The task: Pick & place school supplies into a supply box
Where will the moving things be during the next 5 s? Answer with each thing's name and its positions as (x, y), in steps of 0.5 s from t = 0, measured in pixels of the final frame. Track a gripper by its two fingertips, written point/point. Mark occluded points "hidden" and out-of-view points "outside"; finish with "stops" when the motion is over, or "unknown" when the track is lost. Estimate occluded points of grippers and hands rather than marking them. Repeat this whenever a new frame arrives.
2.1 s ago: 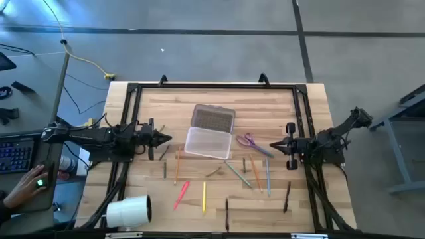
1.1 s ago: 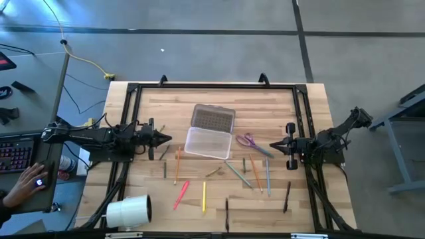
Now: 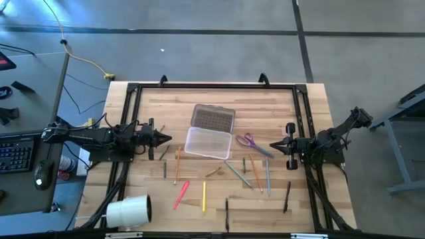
robot's left gripper: (172, 138)/(172, 140) (172, 138)/(172, 140) (172, 138)/(172, 140) (172, 138)/(172, 139) (172, 136)/(172, 138) (170, 127)/(171, 128) (162, 119)/(168, 123) (159, 123)/(164, 127) (158, 124)/(163, 126) (162, 124)/(163, 124) (170, 117)/(175, 120)

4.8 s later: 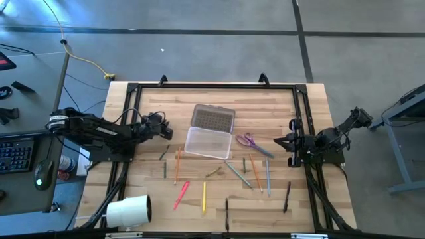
robot's left gripper: (167, 121)/(171, 123) (164, 123)/(169, 128) (156, 129)/(162, 132) (163, 129)/(166, 130) (172, 128)/(174, 130) (173, 130)/(176, 132) (172, 138)/(175, 142) (170, 137)/(173, 141) (170, 140)/(173, 142) (181, 134)/(182, 134) (200, 130)/(201, 131)

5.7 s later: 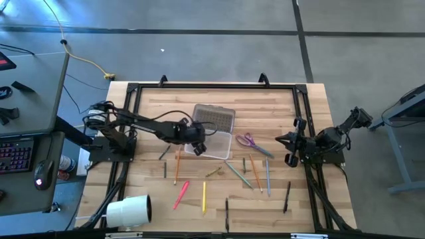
robot's left gripper: (198, 133)/(201, 138) (165, 131)/(167, 137) (161, 153)/(164, 159) (154, 148)/(157, 153) (157, 150)/(160, 155) (161, 151)/(164, 156) (162, 150)/(165, 154) (163, 152)/(166, 157) (171, 157)/(172, 158) (173, 155)/(175, 159) (177, 155)/(177, 155)
robot's right gripper: (276, 139)/(276, 139) (276, 139)/(276, 139) (276, 139)/(276, 139) (284, 139)/(284, 139) (289, 143)/(289, 142) (289, 139)/(289, 139) (290, 138)/(290, 138) (288, 133)/(288, 133) stops

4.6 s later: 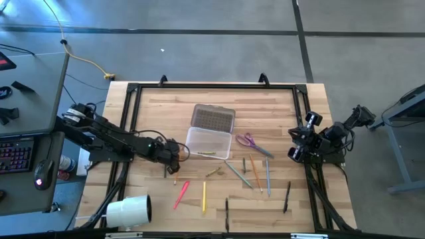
green crayon: (165, 170) (165, 170) (170, 177) (174, 178) stops
robot's left gripper: (173, 155)/(175, 159) (177, 154)/(178, 155) (177, 143)/(177, 144) (158, 146)/(159, 151) (141, 149)/(143, 155) (146, 153)/(146, 154) (173, 151)/(173, 153) (171, 150)/(172, 153) (165, 150)/(167, 155) (166, 143)/(167, 145) (170, 148)/(171, 150)

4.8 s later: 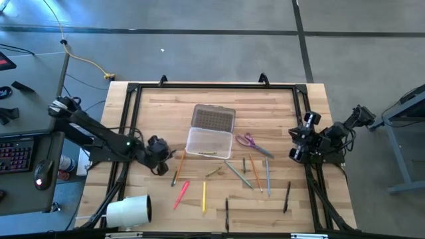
dark green crayon: (171, 154) (171, 154) (169, 151) hidden hidden hidden hidden hidden hidden (209, 142) (209, 142)
robot's left gripper: (172, 154)/(173, 157) (169, 150)/(171, 155) (169, 148)/(172, 153) (166, 146)/(168, 149) (169, 145)/(169, 146) (175, 140)/(175, 141) (198, 133)/(199, 134) (213, 136)/(214, 137) (214, 136)/(216, 140) (215, 132)/(218, 138) (214, 130)/(216, 137)
robot's right gripper: (289, 132)/(289, 132) (290, 131)/(290, 131) (290, 131)/(290, 131) (290, 131)/(290, 131) (295, 127)/(295, 127) (295, 128)/(295, 128) (298, 132)/(298, 132) (297, 130)/(297, 130) (284, 120)/(284, 120) (263, 124)/(263, 124) (246, 132)/(246, 132)

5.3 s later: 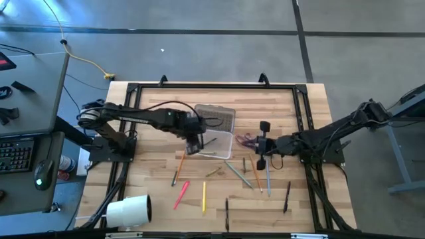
green crayon: (174, 178) (174, 178) hidden hidden hidden hidden hidden hidden hidden hidden (206, 139)
robot's left gripper: (194, 134)/(196, 141) (171, 162)/(174, 169) (175, 174)/(179, 180) (171, 173)/(176, 178) (165, 168)/(170, 173) (162, 168)/(166, 173) (172, 166)/(172, 167) (189, 150)/(190, 151) (206, 134)/(206, 136) (196, 138)/(197, 142) (170, 151)/(172, 153)
robot's right gripper: (241, 144)/(241, 144) (242, 142)/(242, 142) (240, 121)/(240, 121) (239, 111)/(239, 111) (238, 114)/(238, 114) (237, 116)/(237, 116) stops

